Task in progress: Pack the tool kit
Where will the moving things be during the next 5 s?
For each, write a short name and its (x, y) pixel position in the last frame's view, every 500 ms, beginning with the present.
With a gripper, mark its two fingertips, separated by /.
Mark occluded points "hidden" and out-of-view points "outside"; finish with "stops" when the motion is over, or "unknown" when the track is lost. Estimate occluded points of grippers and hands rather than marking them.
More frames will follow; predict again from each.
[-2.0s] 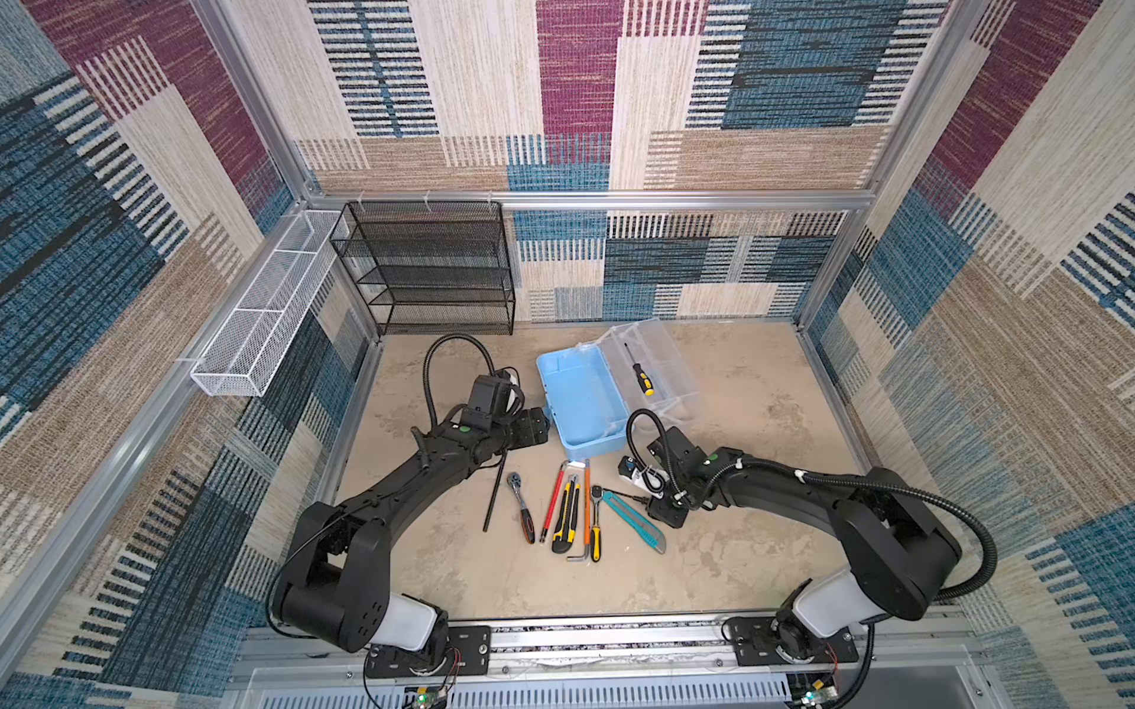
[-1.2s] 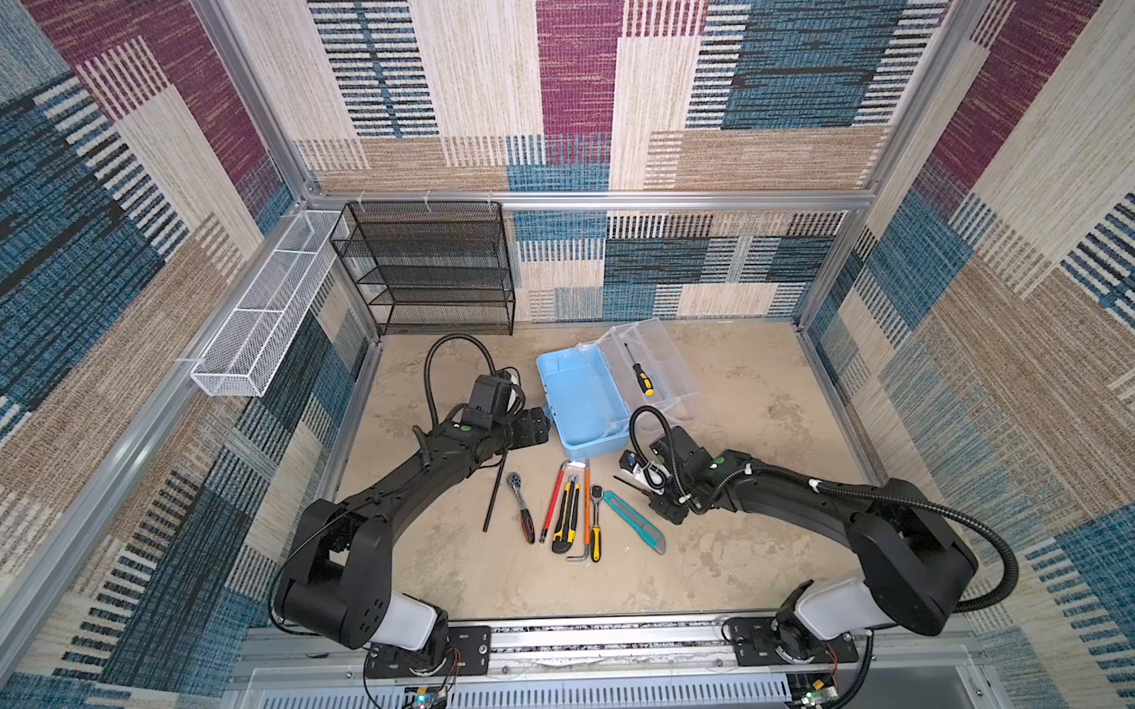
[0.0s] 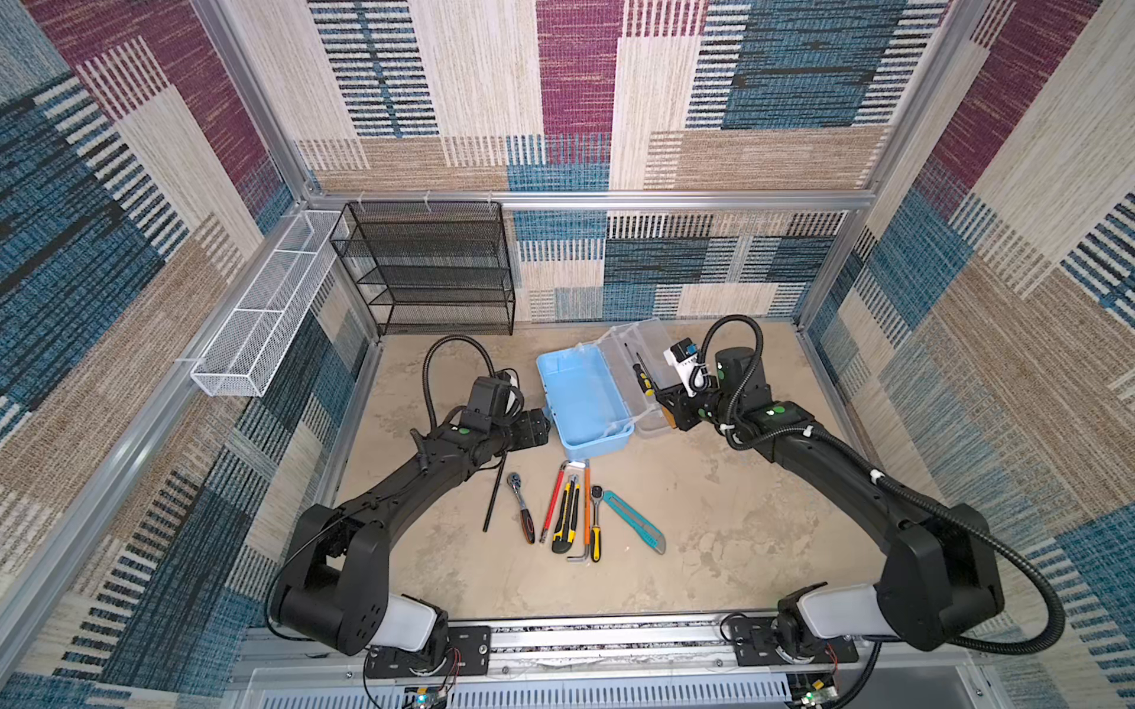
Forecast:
orange-handled screwdriver: (660, 399) (652, 366) stops
yellow-handled ratchet: (596, 525) (596, 525) (596, 525) (596, 525) (596, 525) (596, 525) (597, 524) (598, 524) (603, 522) (623, 518) (638, 498)
robot's left gripper: (516, 432)/(549, 425) (515, 434)/(548, 426) (514, 435)/(547, 427) (514, 436)/(547, 428) (514, 436)/(547, 429) (510, 439)/(543, 431) (502, 450)/(536, 442) (499, 451)/(534, 444) (497, 452)/(531, 444) (493, 464)/(528, 456) (489, 482)/(523, 474)
robot's right gripper: (657, 396)/(661, 394) (649, 363)/(654, 361) (650, 367)/(655, 365) (649, 367)/(669, 363) (640, 413)/(668, 399) (610, 472)/(635, 464) (594, 506)/(614, 501) (589, 515)/(604, 512) (598, 510)/(603, 509) (621, 502)/(625, 501) (617, 494)/(621, 493)

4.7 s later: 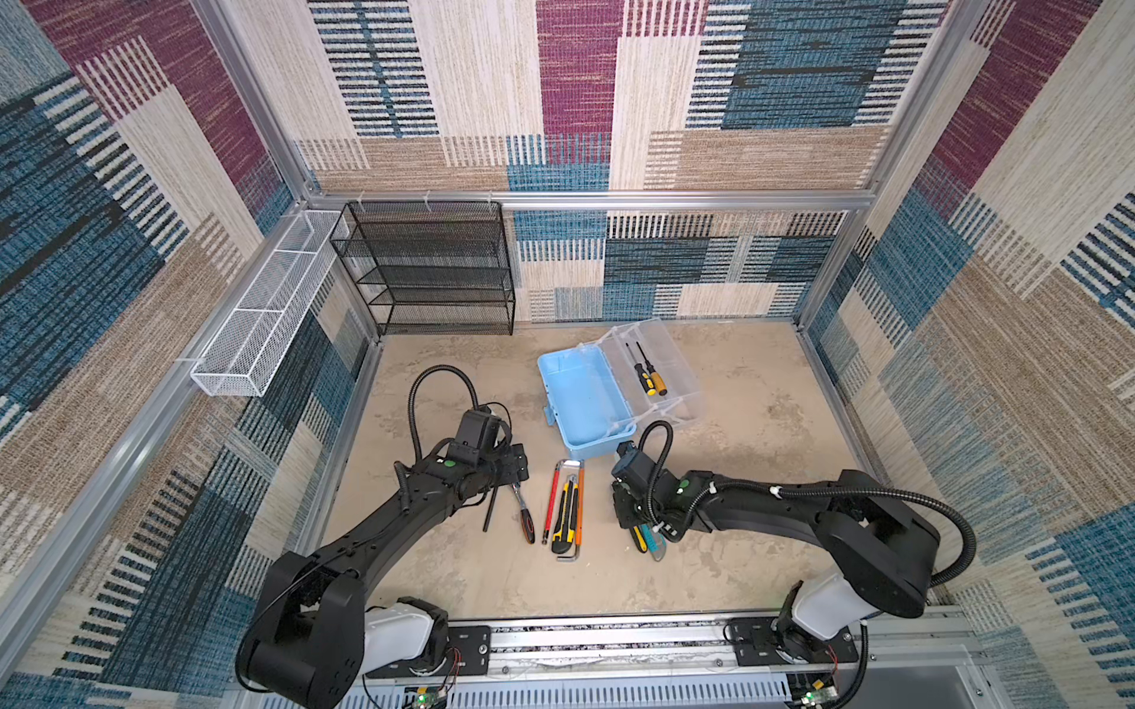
yellow-handled ratchet: (631, 516) (643, 487) (667, 436) (691, 379) (679, 359) (669, 362) stops
black and red ratchet: (521, 507) (521, 507) (521, 507) (521, 507) (521, 507) (521, 507) (521, 507) (521, 507) (521, 506) (528, 492) (543, 458)
robot's left gripper: (490, 469)/(525, 461) (491, 487)/(526, 480) (494, 499)/(526, 493) (495, 500)/(526, 494) (495, 500)/(524, 495) (496, 496)/(523, 491) (499, 499)/(522, 495) (502, 501)/(522, 498) (515, 502)/(521, 502) (523, 498)/(527, 498) (534, 458)/(538, 458)
robot's right gripper: (621, 505)/(625, 503) (622, 479)/(627, 477) (667, 422)/(671, 422) (685, 358)/(689, 358) (668, 345)/(672, 344) (658, 351)/(662, 350) (655, 351)/(664, 348) (658, 352)/(676, 348) (667, 361)/(686, 357) (672, 367)/(692, 363) (643, 407)/(667, 398)

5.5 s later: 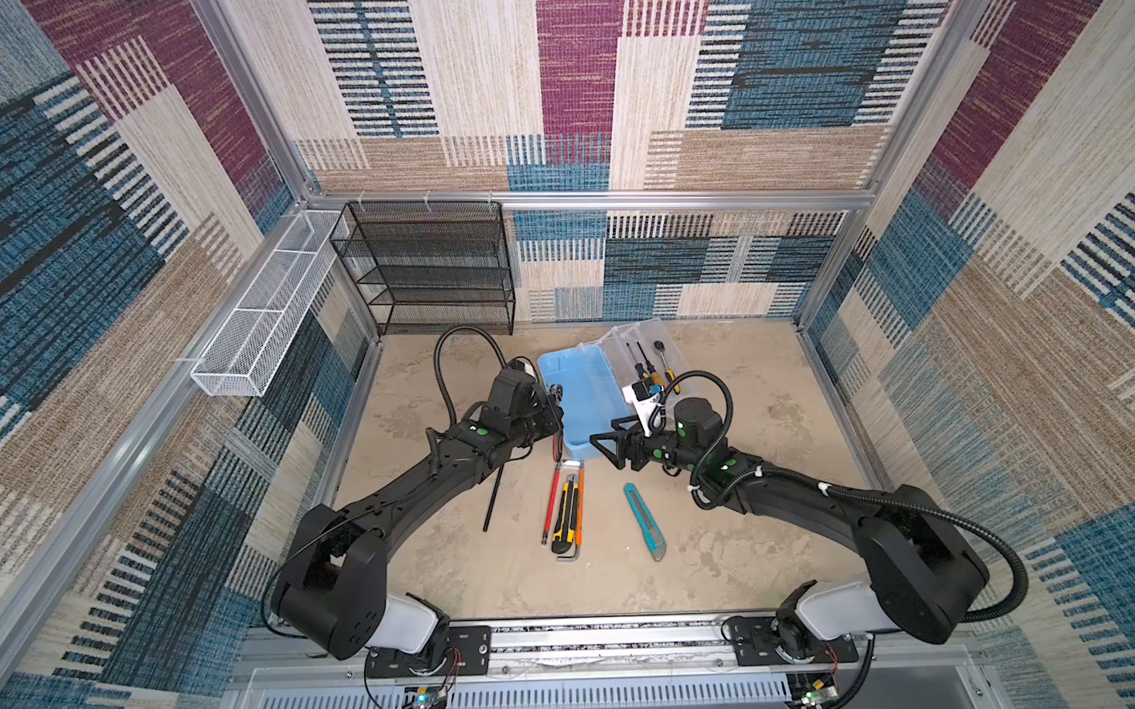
black and red ratchet: (559, 424) (566, 423) (566, 419) (566, 418) (584, 410) (655, 373) (677, 363) stops
robot's left gripper: (558, 413)/(561, 412) (566, 411)/(569, 410) (566, 408)/(569, 407) (566, 409)/(569, 408) (549, 413)/(574, 404) (536, 424)/(565, 414) (533, 434)/(563, 424) (529, 441)/(559, 431) (527, 442)/(557, 432) stops
robot's right gripper: (591, 439)/(610, 425) (562, 440)/(580, 426) (555, 441)/(568, 431) (557, 433)/(561, 430) (567, 427)/(573, 424) (646, 376)/(654, 374) (672, 370)/(680, 367) (672, 368)/(680, 365) (671, 367)/(685, 362) (668, 372)/(699, 363) (654, 412)/(690, 402)

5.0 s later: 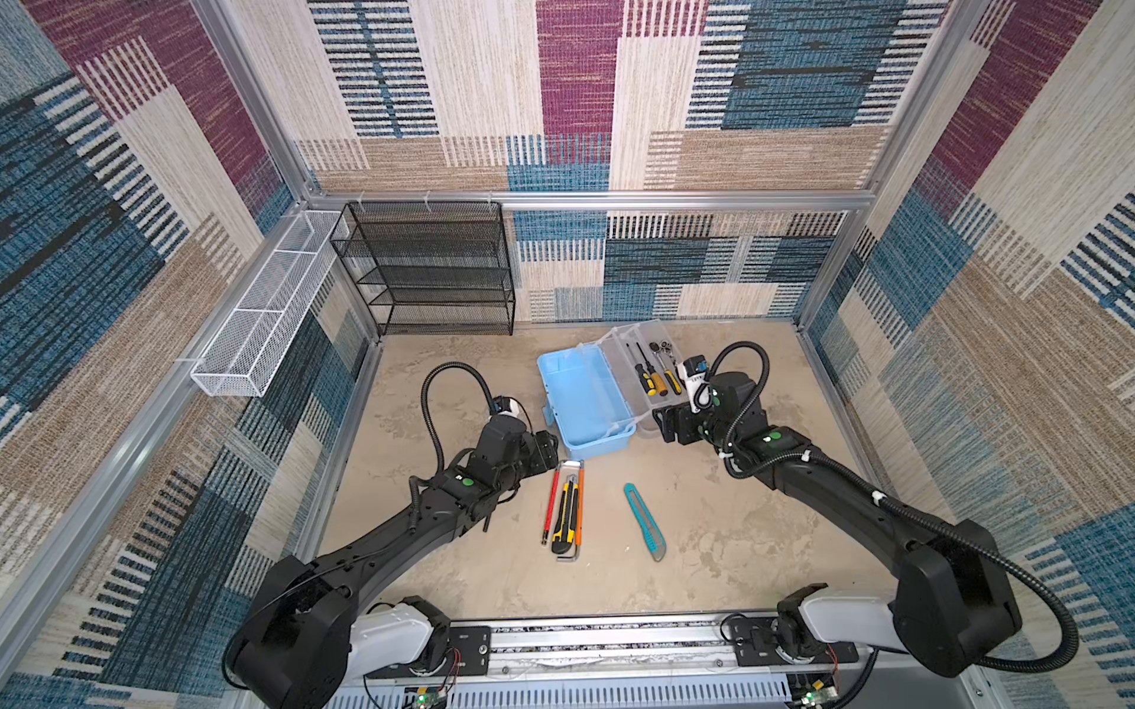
teal utility knife: (645, 521) (645, 521) (645, 521) (643, 521) (640, 519) (642, 499) (648, 440) (634, 391) (622, 379) stops
robot's left gripper: (525, 449)/(556, 440) (524, 451)/(556, 442) (522, 456)/(554, 447) (518, 456)/(551, 447) (515, 459)/(548, 450) (513, 464)/(545, 456) (518, 470)/(550, 464) (520, 477)/(552, 474) (518, 483)/(549, 480) (528, 487)/(558, 486) (544, 493)/(569, 494)
robot's right gripper: (654, 412)/(690, 402) (632, 484)/(668, 475) (634, 517)/(657, 512) (637, 518)/(652, 514) (630, 513)/(642, 510) (636, 492)/(648, 490) (642, 430)/(654, 427) (625, 379)/(636, 375) (611, 368)/(622, 364) (608, 370)/(624, 363) (608, 364)/(631, 356)

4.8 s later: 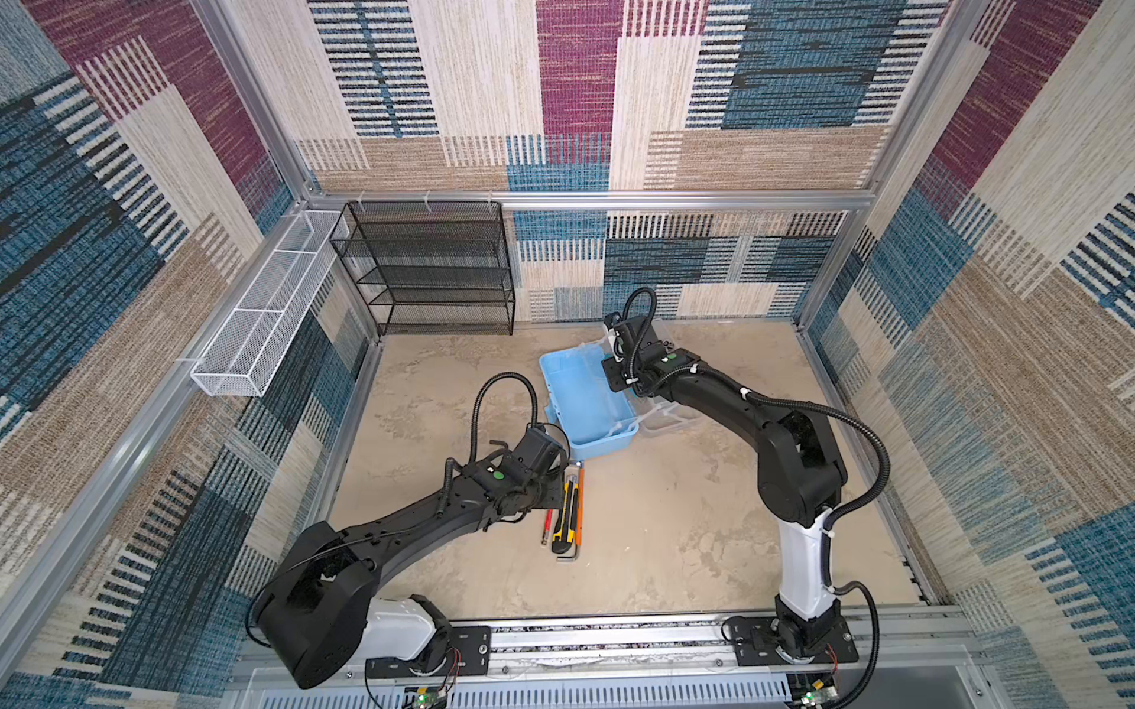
yellow and black utility knife: (566, 516) (566, 516) (566, 516) (564, 516) (564, 516) (560, 514) (562, 504) (583, 446) (607, 398) (621, 386) (621, 389)
robot's left gripper: (536, 488)/(563, 488) (550, 497)/(576, 499) (555, 509)/(579, 513) (552, 514)/(573, 517) (549, 511)/(571, 514) (552, 511)/(568, 514) (552, 503)/(569, 505) (561, 460)/(577, 458) (602, 390)/(616, 386) (612, 378)/(625, 372) (615, 386)/(632, 378)
robot's right gripper: (608, 369)/(627, 361) (610, 358)/(634, 350) (617, 366)/(644, 357) (622, 367)/(650, 359) (627, 367)/(656, 359) (641, 365)/(672, 358) (665, 368)/(698, 364) (687, 375)/(722, 375) (693, 390)/(735, 390) (697, 394)/(739, 395) (698, 398)/(739, 399)

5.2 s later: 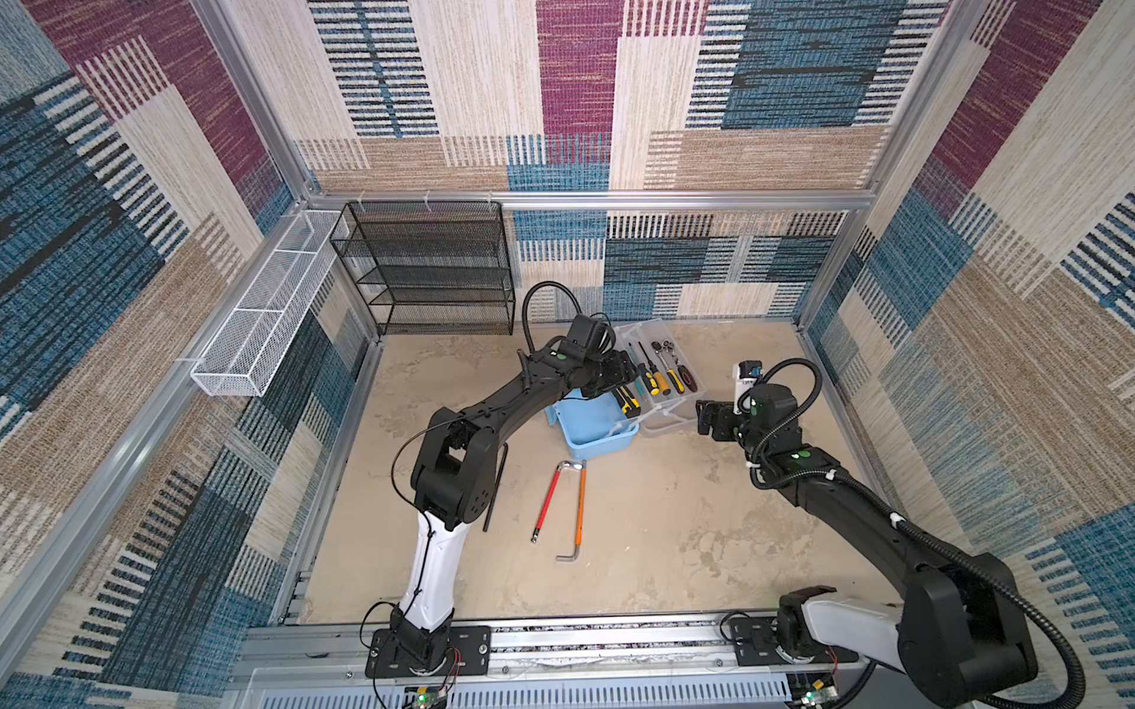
red hex key: (548, 500) (548, 500) (548, 500) (548, 500) (548, 500) (544, 503) (538, 509) (543, 472) (564, 406) (578, 397) (576, 404)
robot's left gripper: (614, 384)/(639, 373) (595, 393)/(630, 381) (552, 412)/(593, 405) (536, 465)/(566, 463) (542, 493)/(562, 493) (551, 492)/(553, 493) (538, 500)/(542, 500) (540, 457)/(544, 456) (563, 393)/(566, 392) (574, 387)/(578, 386) (573, 398)/(576, 396)
robot's right gripper: (698, 403)/(740, 404) (677, 418)/(711, 418) (627, 456)/(657, 453) (626, 452)/(661, 451) (629, 448)/(670, 446) (642, 441)/(685, 441) (642, 437)/(685, 437) (640, 438)/(682, 437) (646, 446)/(687, 445) (655, 445)/(696, 446) (658, 447)/(699, 448)

